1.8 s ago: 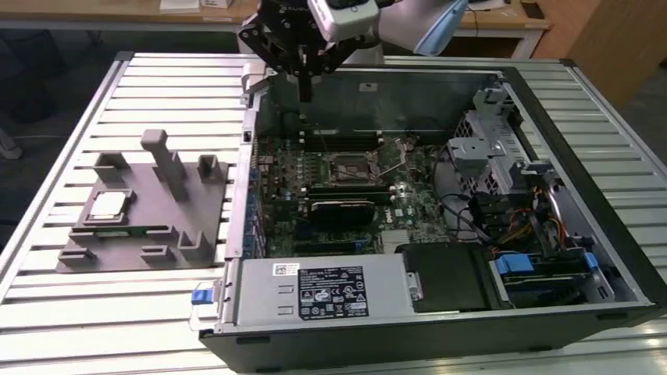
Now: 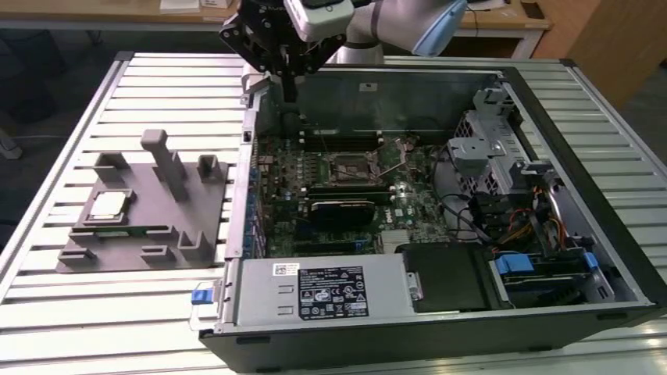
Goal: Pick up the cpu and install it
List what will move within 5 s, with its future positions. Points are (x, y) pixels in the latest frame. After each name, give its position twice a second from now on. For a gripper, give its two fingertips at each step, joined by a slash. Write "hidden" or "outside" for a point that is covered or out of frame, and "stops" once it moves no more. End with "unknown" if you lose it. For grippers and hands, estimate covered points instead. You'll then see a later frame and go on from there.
gripper: (292, 98)/(291, 98) (286, 98)/(286, 98) (279, 98)/(278, 98) (271, 98)/(270, 98) (263, 98)/(262, 98) (255, 98)/(255, 98) (248, 98)/(248, 98) (241, 98)/(240, 98) (234, 98)/(233, 98) (226, 98)/(225, 98) (218, 98)/(217, 98)

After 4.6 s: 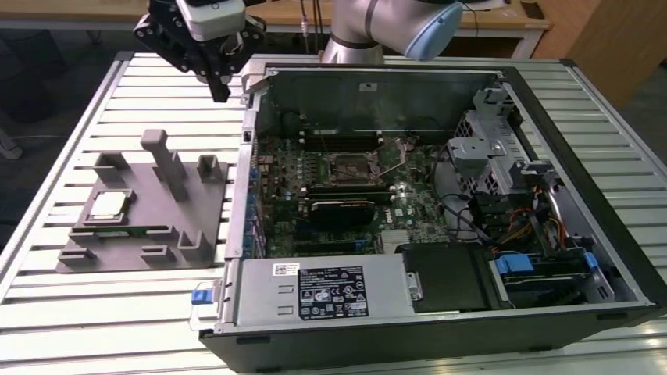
gripper: (224, 98)/(224, 98) (216, 98)/(216, 98) (209, 98)/(209, 98) (202, 98)/(201, 98) (192, 98)/(192, 98) (183, 98)/(182, 98) (176, 98)/(175, 98) (171, 99)/(171, 99) (167, 100)/(167, 100) (164, 101)/(163, 101) (162, 103)/(161, 103)

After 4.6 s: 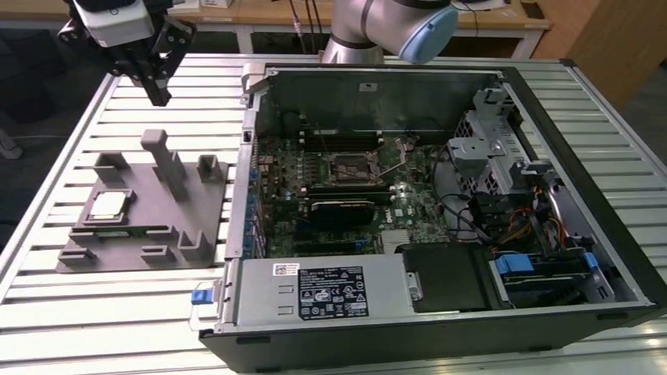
gripper: (163, 102)/(163, 102) (162, 103)/(161, 103) (160, 105)/(160, 105) (159, 107)/(158, 107) (158, 109)/(157, 109) (157, 111)/(156, 111) (155, 114)/(155, 114) (152, 117)/(152, 117) (149, 120)/(148, 120) (145, 121)/(145, 121) (143, 123)/(142, 123)

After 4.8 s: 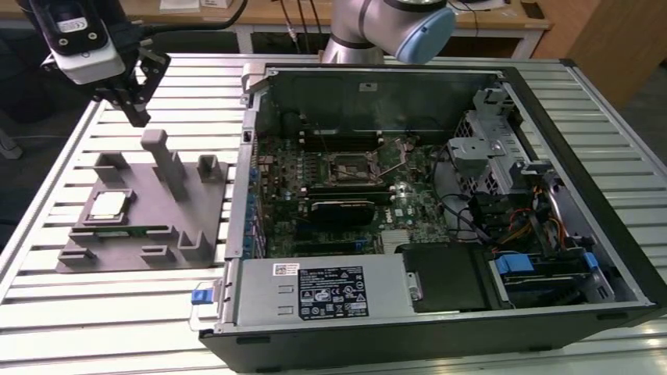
gripper: (144, 122)/(143, 122) (141, 123)/(141, 123) (138, 125)/(137, 125) (133, 127)/(133, 127) (127, 129)/(127, 129) (122, 132)/(121, 132) (116, 135)/(116, 135) (112, 139)/(112, 139) (109, 142)/(109, 142) (106, 146)/(106, 146) (103, 148)/(103, 148)

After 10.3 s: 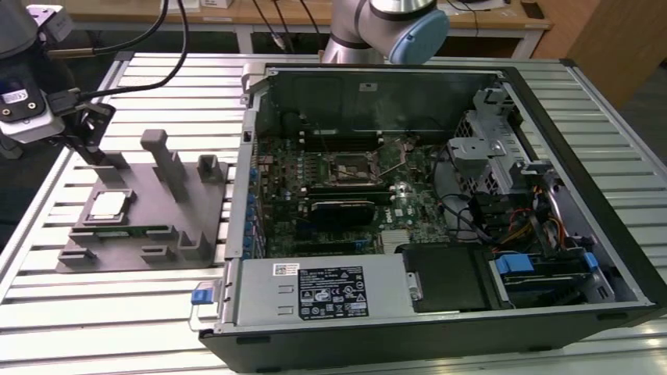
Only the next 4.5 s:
gripper: (99, 160)/(98, 160) (99, 162)/(99, 162) (99, 164)/(99, 164) (100, 167)/(100, 167) (100, 170)/(100, 170) (101, 173)/(101, 173) (103, 176)/(102, 176) (103, 180)/(103, 180) (104, 184)/(104, 184) (105, 187)/(105, 187)

